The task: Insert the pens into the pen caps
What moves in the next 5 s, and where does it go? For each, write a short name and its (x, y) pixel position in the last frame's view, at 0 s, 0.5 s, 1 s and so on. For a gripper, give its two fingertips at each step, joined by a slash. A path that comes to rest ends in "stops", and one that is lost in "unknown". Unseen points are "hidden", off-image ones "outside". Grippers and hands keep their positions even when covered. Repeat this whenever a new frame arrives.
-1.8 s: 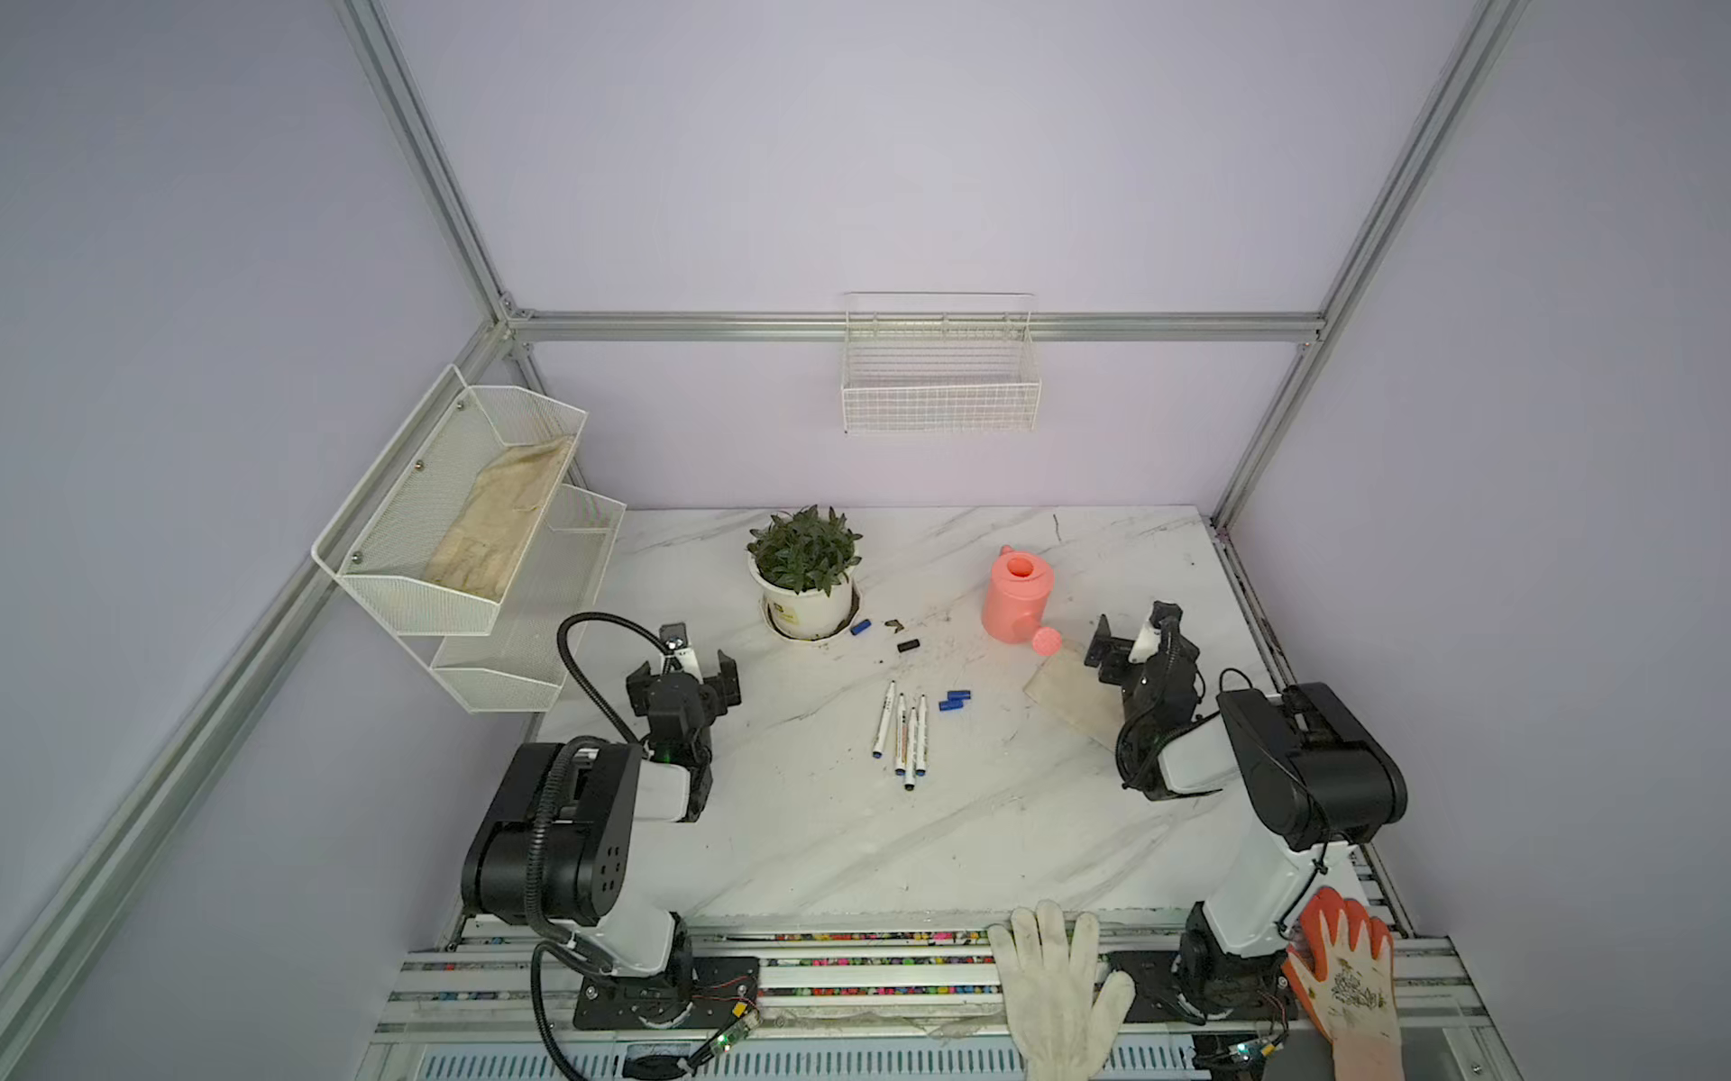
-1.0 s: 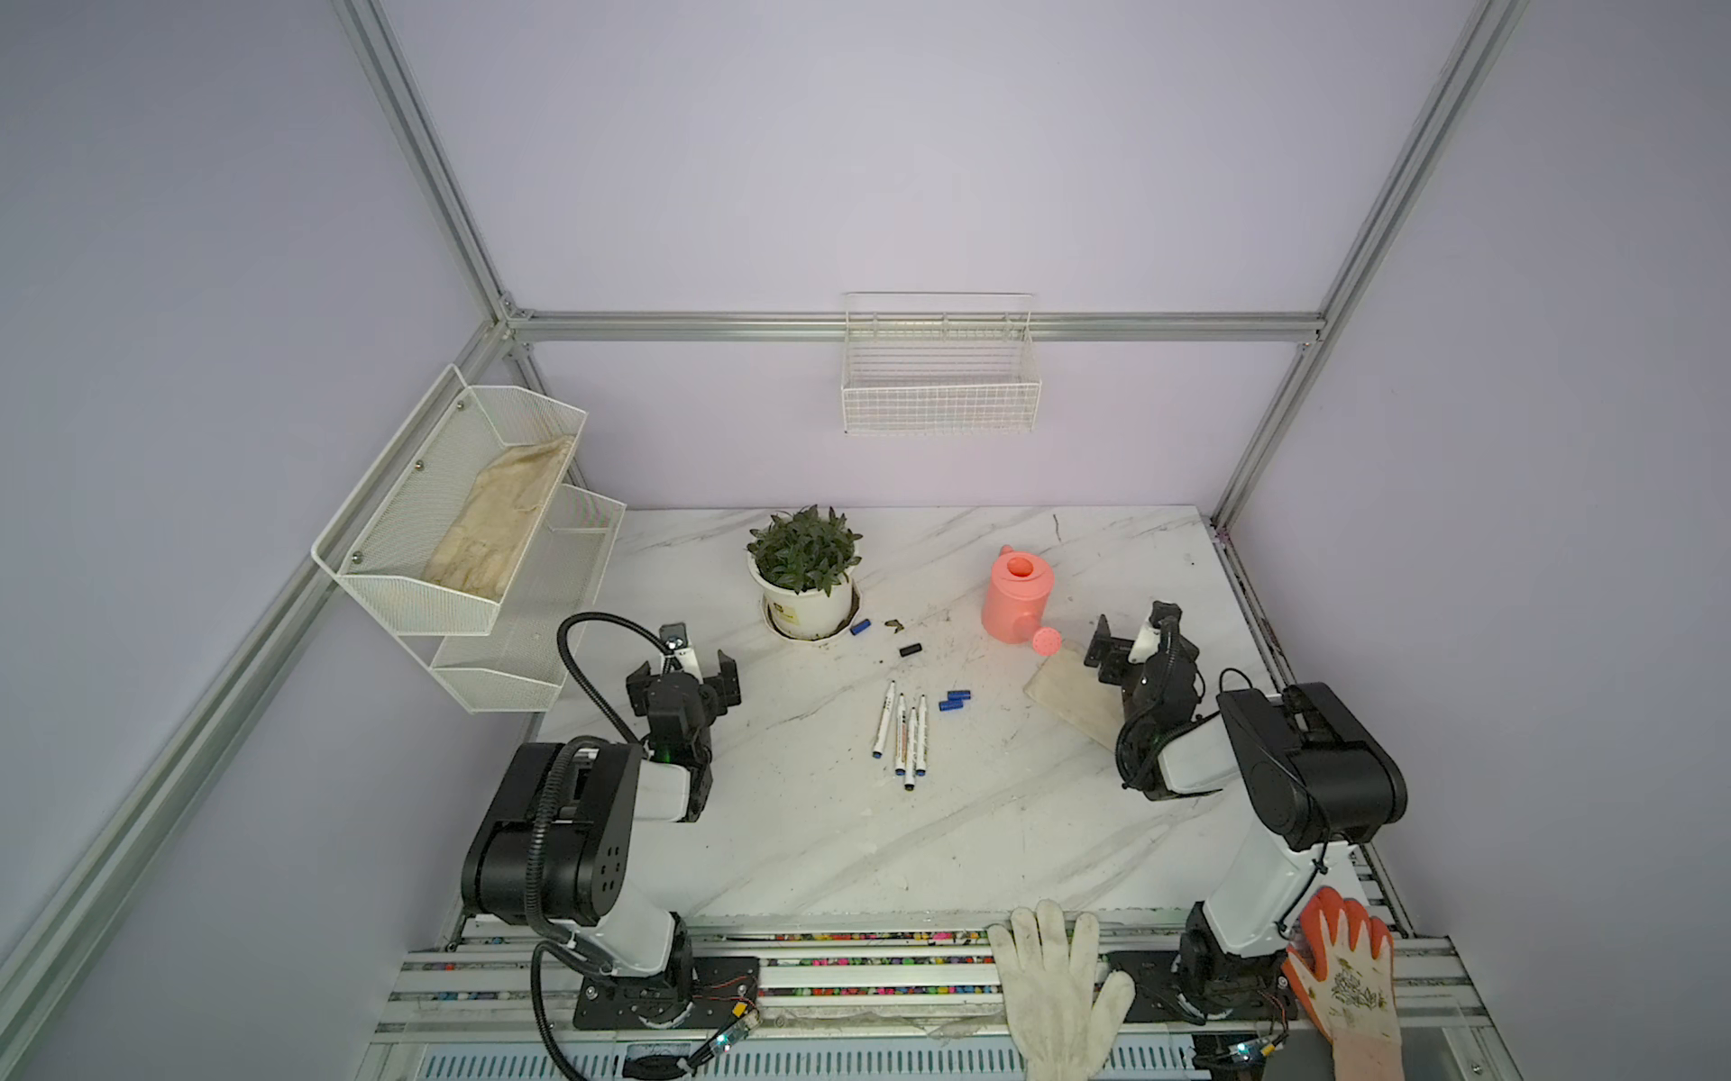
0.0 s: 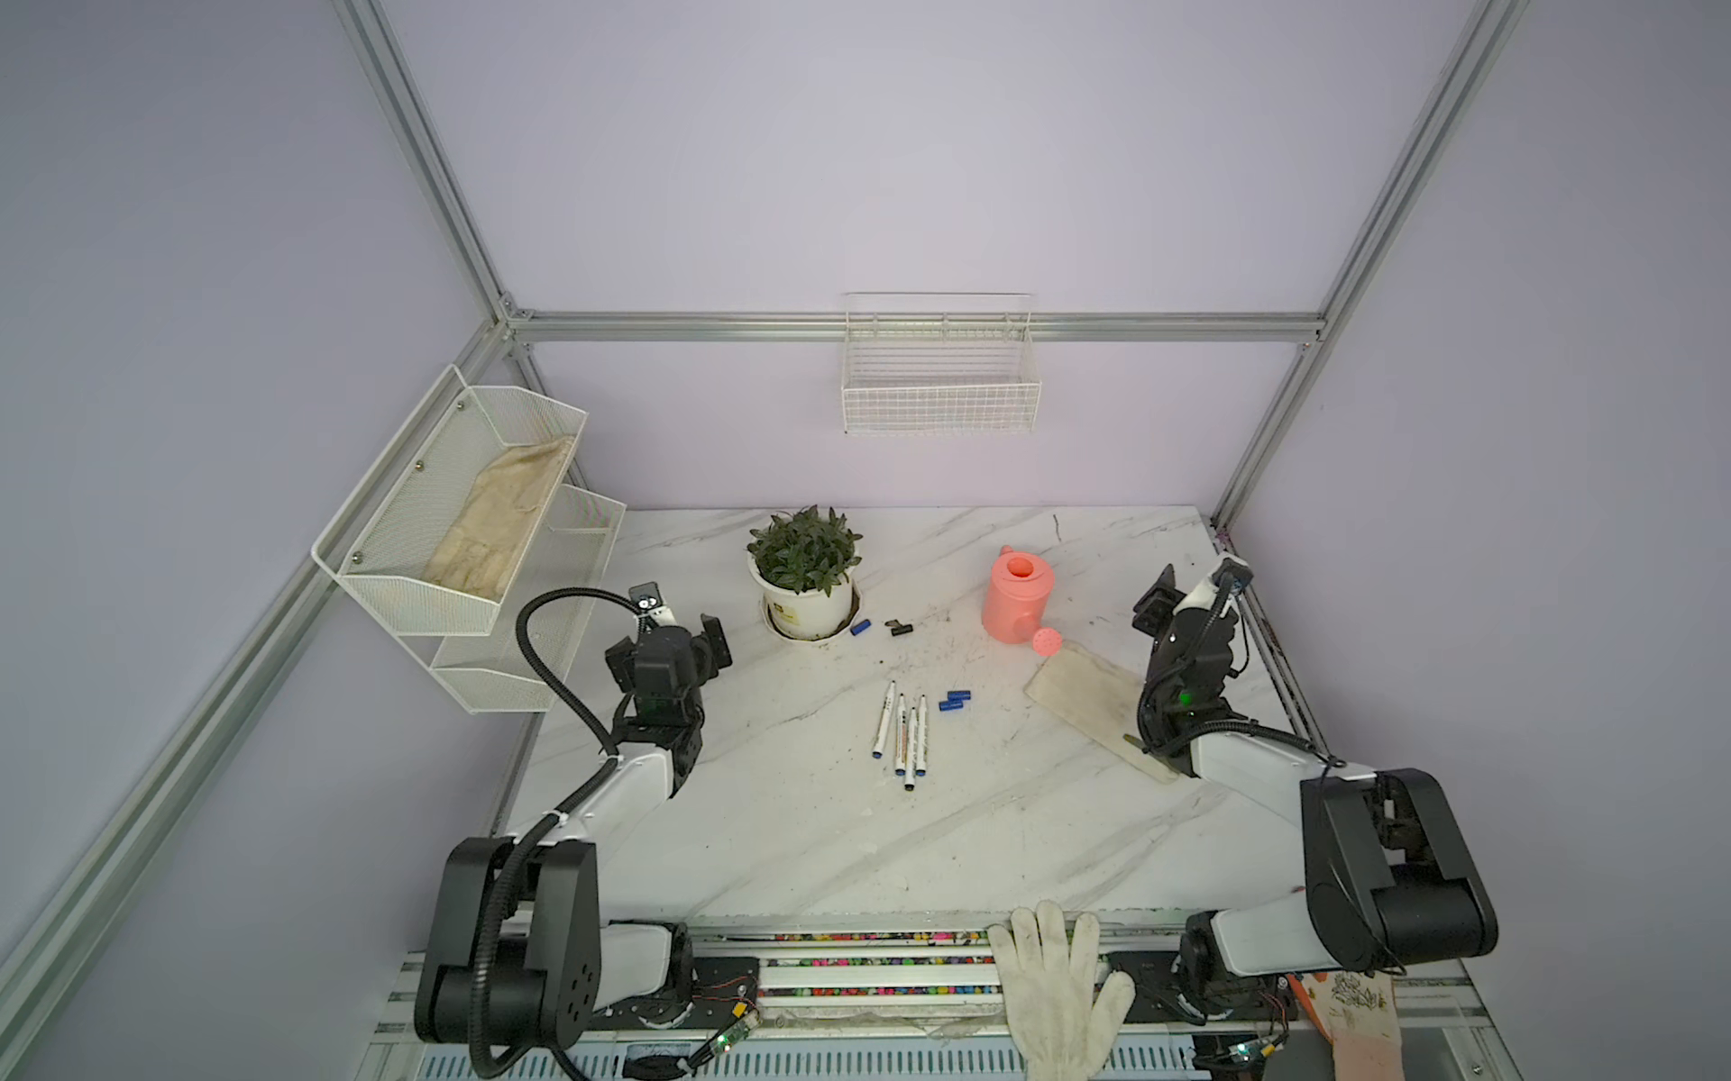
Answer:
white marker pen: (884, 719) (884, 719) hidden hidden hidden (890, 619) stops
robot's left gripper: (637, 639)/(705, 620) (823, 716)/(886, 727) (851, 710)/(901, 723) (856, 721)/(888, 730) (864, 739)/(873, 742) (876, 696)/(881, 697) (889, 647)/(894, 648) (894, 648)/(900, 649) (877, 642)/(917, 650) (884, 640)/(913, 649) (916, 636)/(919, 637)
robot's right gripper: (1168, 567)/(1211, 587) (1100, 515)/(1142, 528) (1060, 524)/(1084, 527) (1057, 526)/(1079, 528) (1066, 527)/(1087, 530) (1020, 525)/(1045, 526) (897, 597)/(924, 590) (883, 588)/(893, 586) stops

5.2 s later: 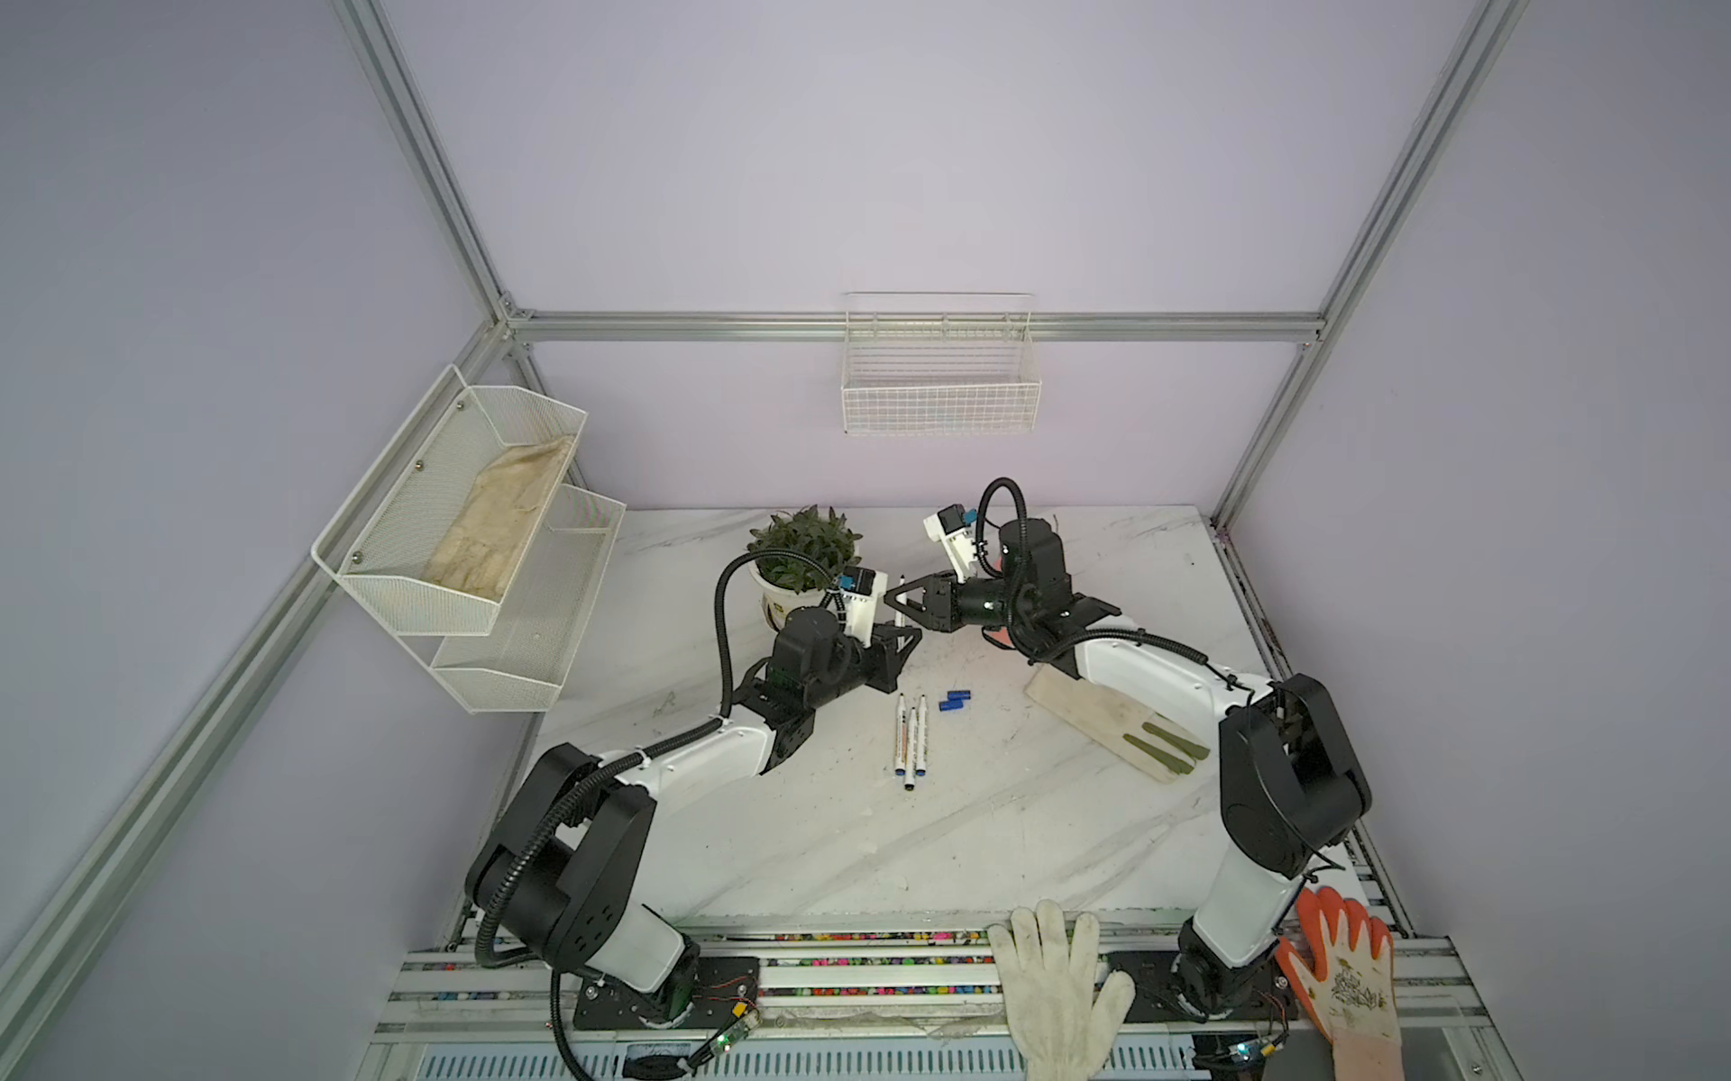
white marker pen: (898, 611) (850, 620) (830, 628) (831, 630) (833, 632) (838, 635) stops
robot's left gripper: (912, 632)/(917, 633) (851, 634)/(856, 633) (847, 641)/(852, 640) (847, 644)/(852, 643) (850, 647)/(856, 646) (855, 651)/(860, 650) stops
robot's right gripper: (889, 594)/(897, 592) (947, 664)/(971, 661) (947, 691)/(982, 687) (943, 688)/(974, 683) (955, 686)/(987, 682) (975, 668)/(1006, 668) (969, 641)/(985, 640) (984, 676)/(993, 675) (980, 677)/(998, 675) (972, 695)/(996, 688) (971, 706)/(994, 697)

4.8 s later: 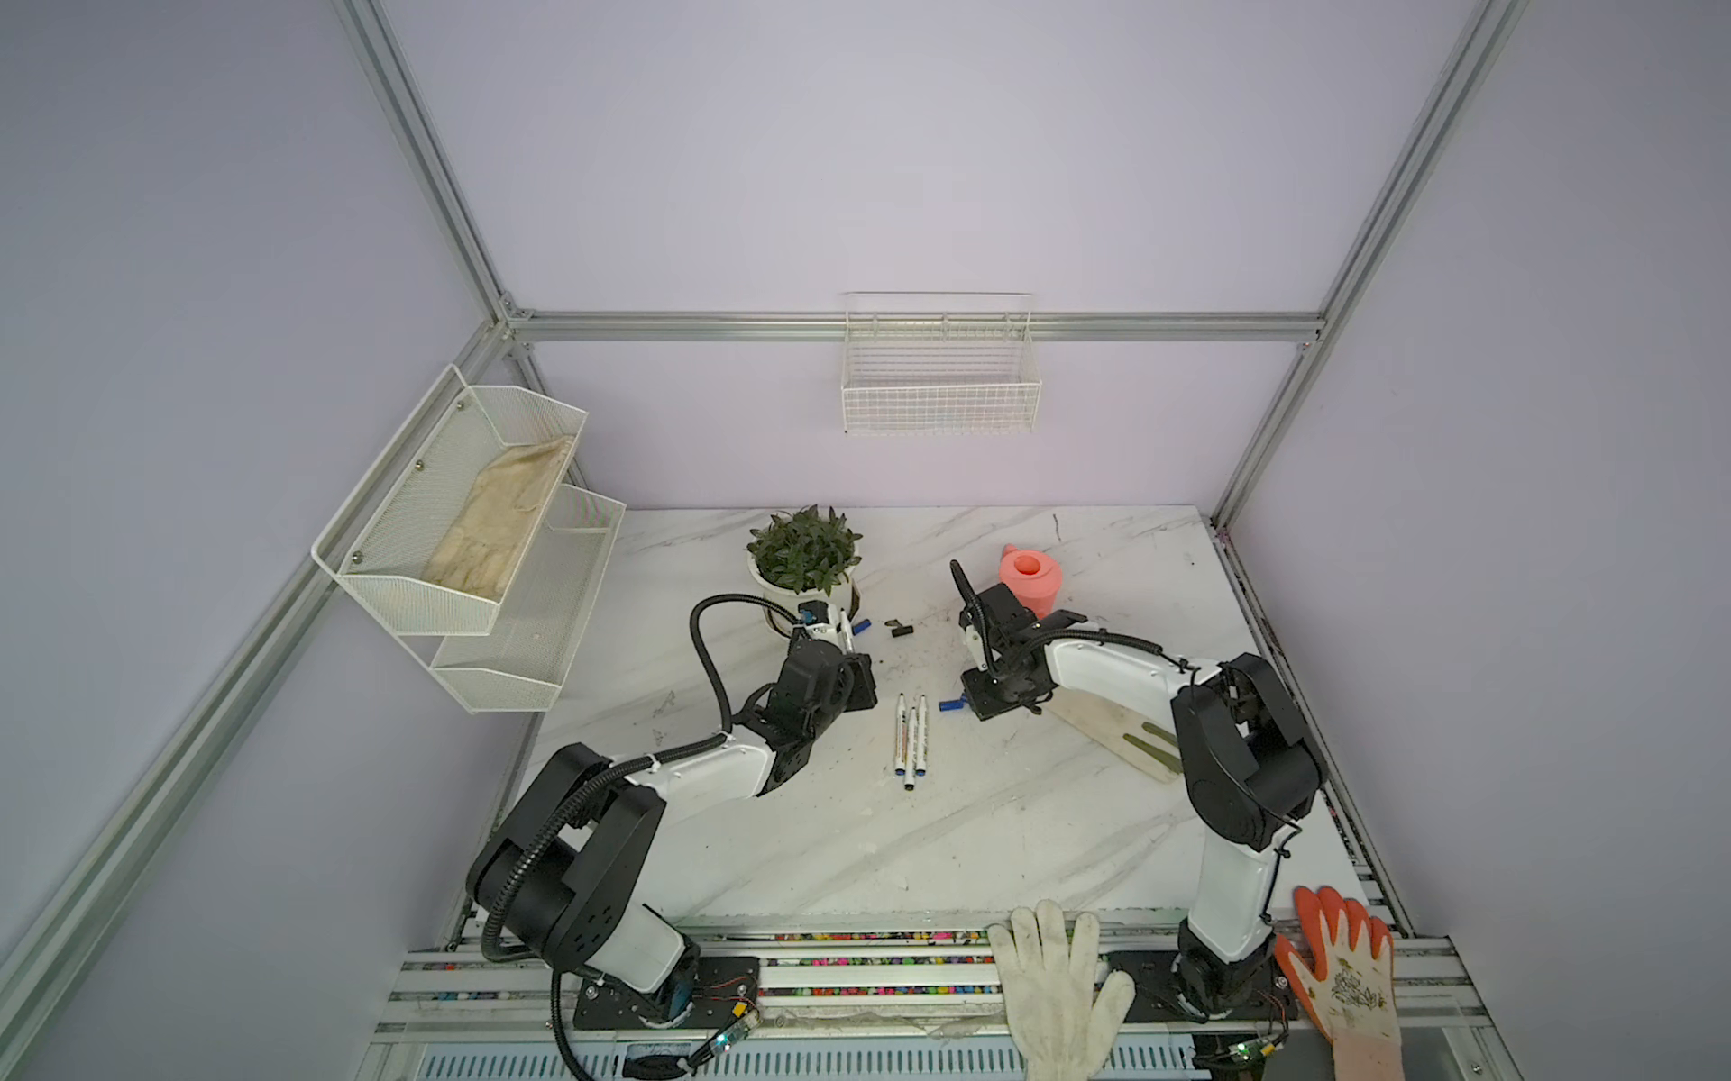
white marker pen: (847, 646) (847, 646) (847, 648) (847, 649) (849, 650) (860, 652) (878, 654) (897, 656) (910, 655) (913, 649) (919, 642)
robot's left gripper: (862, 662)/(868, 661) (861, 663)/(866, 662) (862, 665)/(867, 664) (862, 666)/(867, 665) (861, 668)/(866, 668) (878, 670)/(883, 670) (914, 665)/(919, 666) (923, 673)/(928, 674) (923, 673)/(927, 674) (925, 668)/(929, 669) (932, 652)/(937, 654)
robot's right gripper: (972, 705)/(996, 696) (967, 703)/(990, 694) (966, 691)/(975, 688) (955, 684)/(974, 679) (952, 676)/(968, 672) (954, 676)/(960, 675) (929, 559)/(934, 558) (908, 585)/(912, 584) stops

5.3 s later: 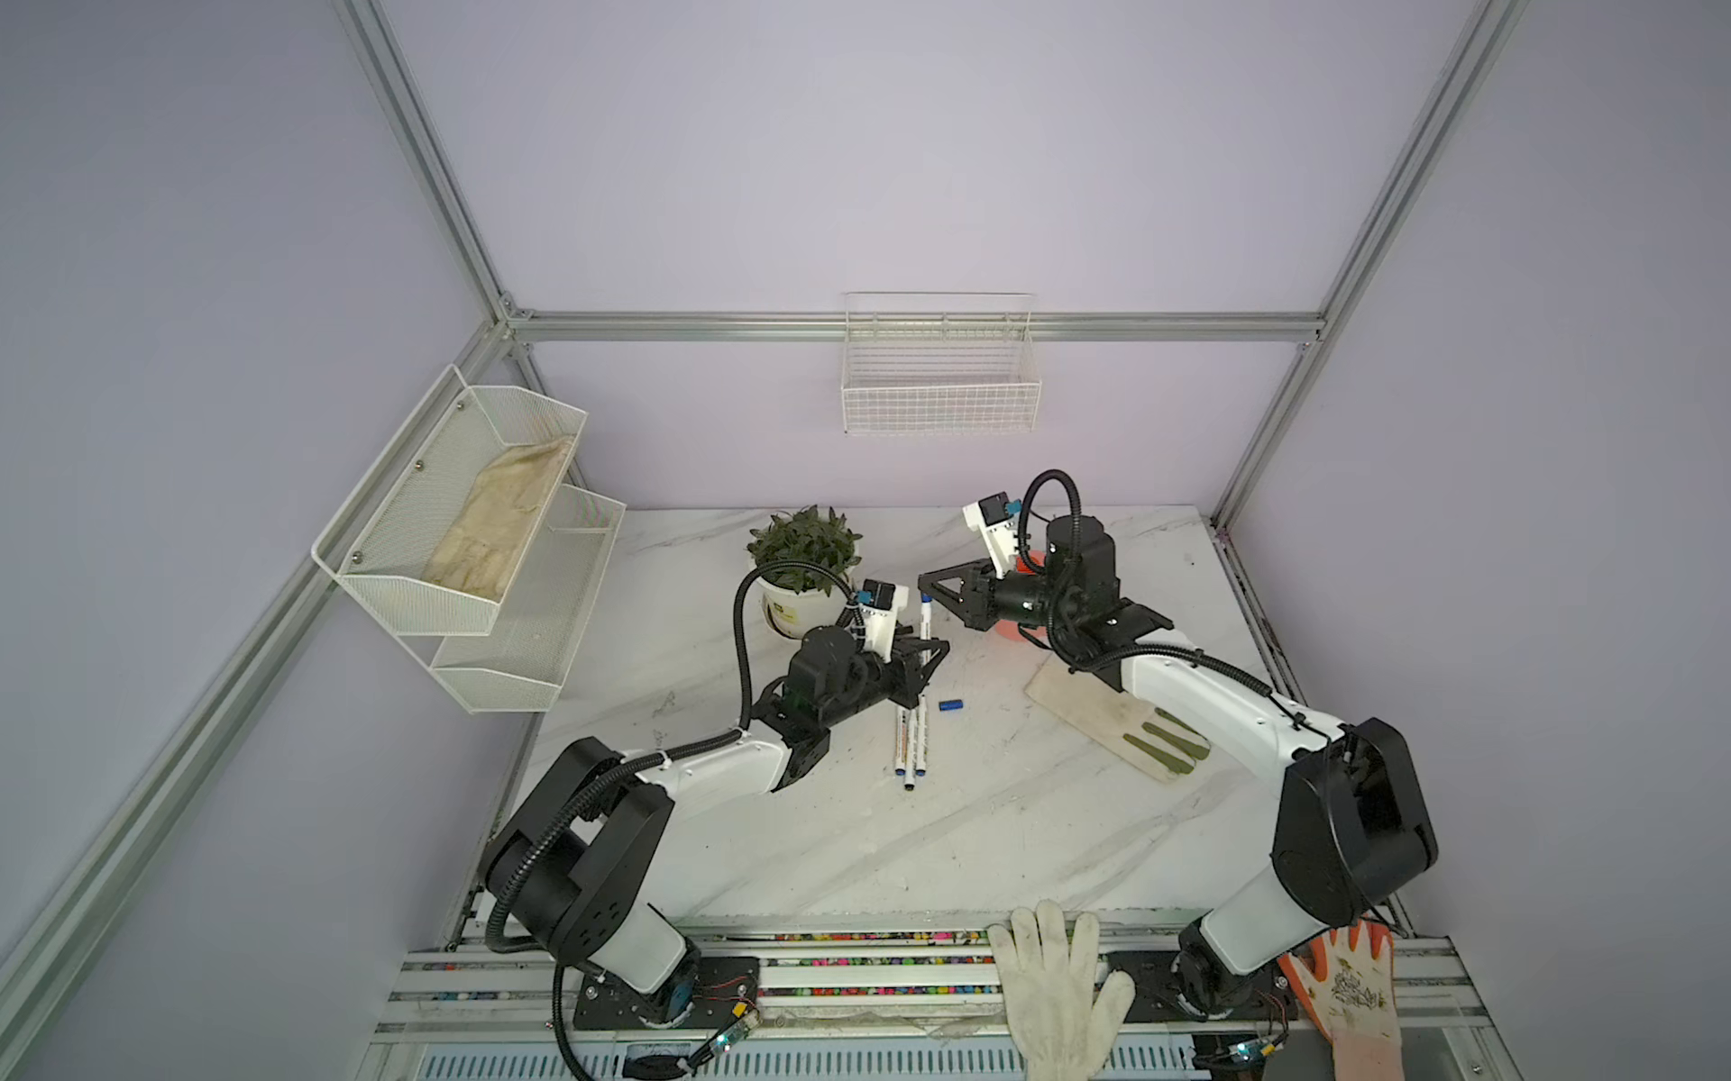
white marker pen: (925, 635) (930, 630) (936, 622) (934, 622) (932, 622) (927, 609) (926, 600) (929, 600) (931, 596) (939, 584) (949, 596)
blue pen cap: (928, 595) (933, 595) (941, 586) (943, 590) (942, 590) (935, 573) (932, 563) (936, 564) (940, 561) (950, 549) (961, 562)
robot's left gripper: (939, 642)/(944, 644) (945, 637)/(949, 639) (955, 625)/(959, 628) (950, 622)/(955, 626) (944, 620)/(949, 625) (941, 593)/(946, 597) (942, 593)/(947, 597) (949, 594)/(955, 598) (945, 600)/(951, 603) (952, 583)/(957, 586) (953, 597)/(958, 599)
robot's right gripper: (918, 586)/(922, 584) (926, 592)/(929, 590) (937, 586)/(940, 582) (945, 593)/(947, 589) (944, 591)/(947, 588) (931, 614)/(946, 600) (936, 554)/(955, 540) (898, 555)/(907, 549) (904, 561)/(910, 558) (931, 547)/(936, 545) (927, 563)/(932, 562)

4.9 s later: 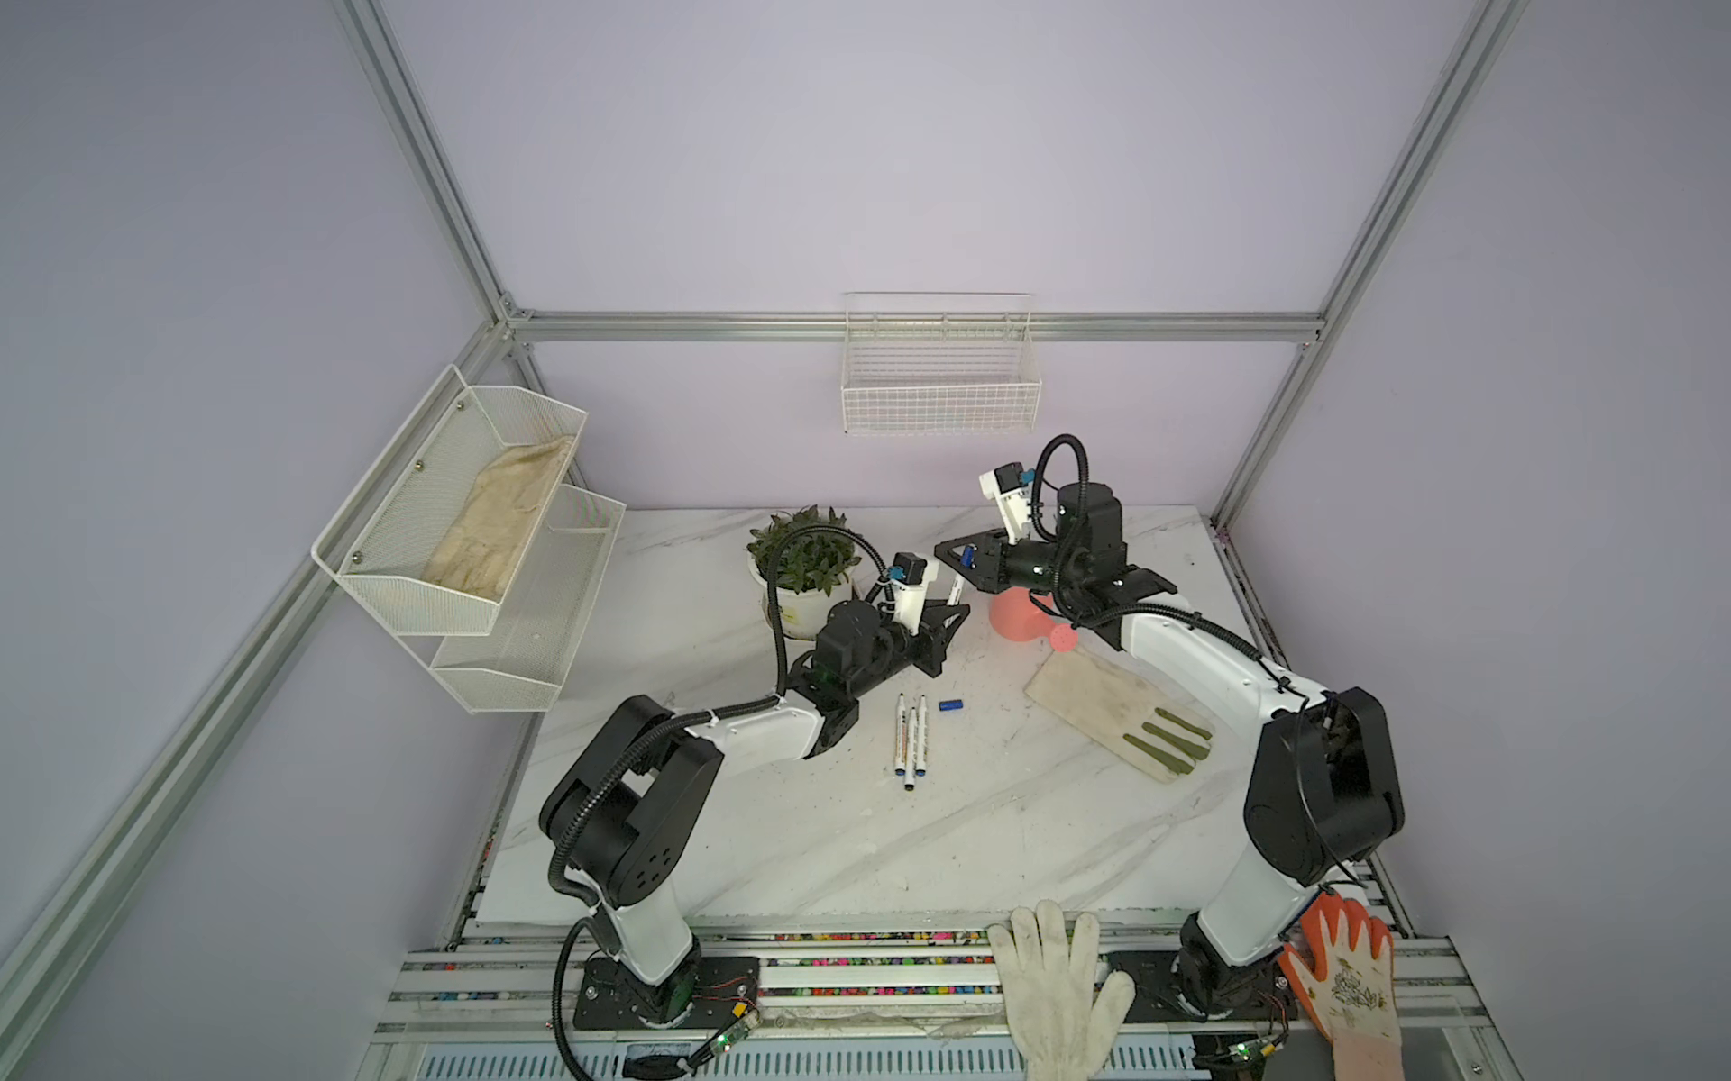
white marker pen: (952, 595) (936, 603) (952, 603) (955, 626) (950, 645) (949, 645) (945, 640) (938, 625) (935, 613) (936, 606) (949, 622)
blue pen cap: (966, 559) (944, 573) (964, 568) (966, 591) (961, 610) (954, 610) (948, 605) (940, 589) (937, 578) (937, 568) (943, 587)
robot's left gripper: (959, 598)/(964, 601) (944, 602)/(949, 604) (959, 597)/(963, 600) (963, 638)/(968, 641) (962, 656)/(967, 659) (960, 651)/(965, 654) (952, 645)/(957, 647) (953, 633)/(958, 635) (954, 625)/(959, 627) (921, 630)/(953, 639) (850, 670)/(892, 672)
robot's right gripper: (935, 562)/(940, 561) (917, 576)/(923, 574) (934, 566)/(938, 564) (935, 594)/(938, 593) (929, 569)/(944, 568) (940, 590)/(955, 590) (944, 614)/(956, 614) (935, 614)/(945, 614) (934, 607)/(940, 607) (923, 580)/(930, 580) (943, 617)/(950, 617)

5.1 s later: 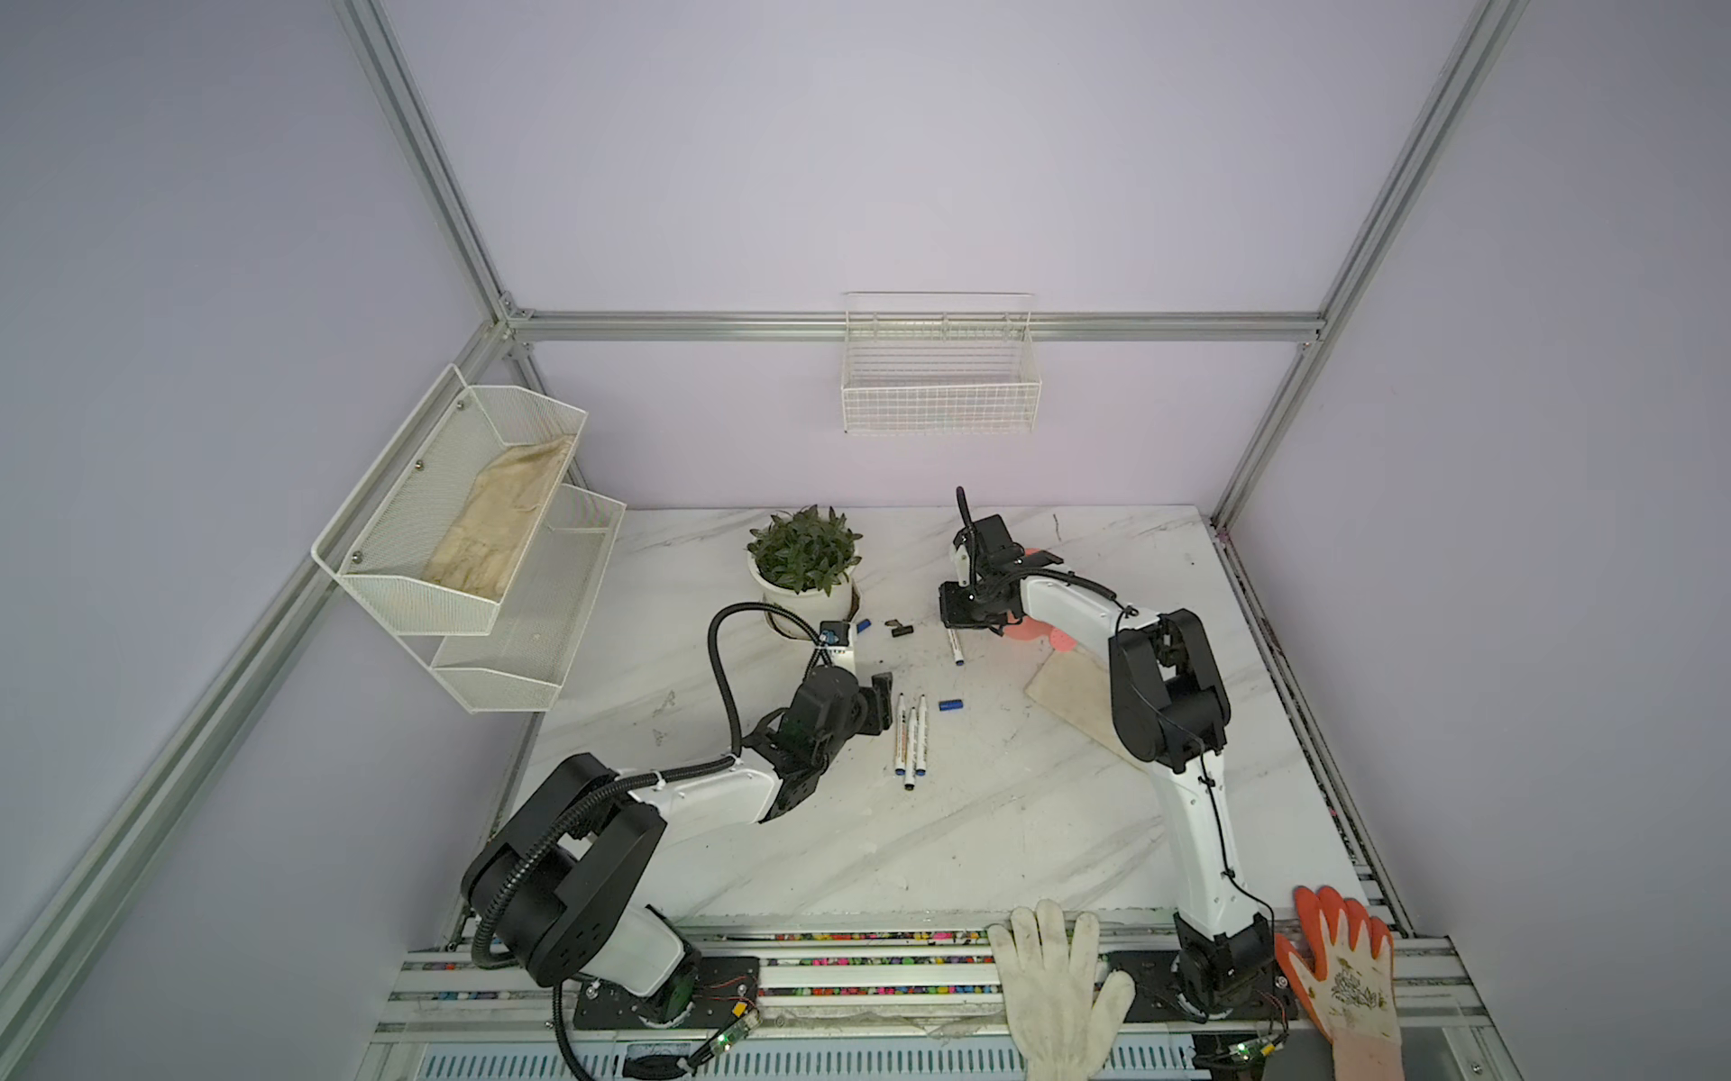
white marker pen: (901, 732) (901, 732) (901, 732) (901, 732) (901, 732) (899, 714) (896, 637) (914, 619) stops
robot's left gripper: (848, 676)/(891, 679) (857, 701)/(902, 713) (865, 727)/(905, 743) (875, 734)/(908, 748) (872, 744)/(890, 752) (877, 747)/(880, 748) (900, 655)/(904, 656) (913, 638)/(917, 639) (911, 643)/(916, 643) (906, 639)/(925, 644) (925, 632)/(938, 636)
robot's right gripper: (944, 615)/(951, 616) (944, 614)/(959, 614) (946, 561)/(966, 561) (954, 574)/(972, 575) (955, 578)/(973, 578) (962, 565)/(980, 565) (902, 615)/(925, 608) (906, 589)/(927, 584) (900, 592)/(906, 591) stops

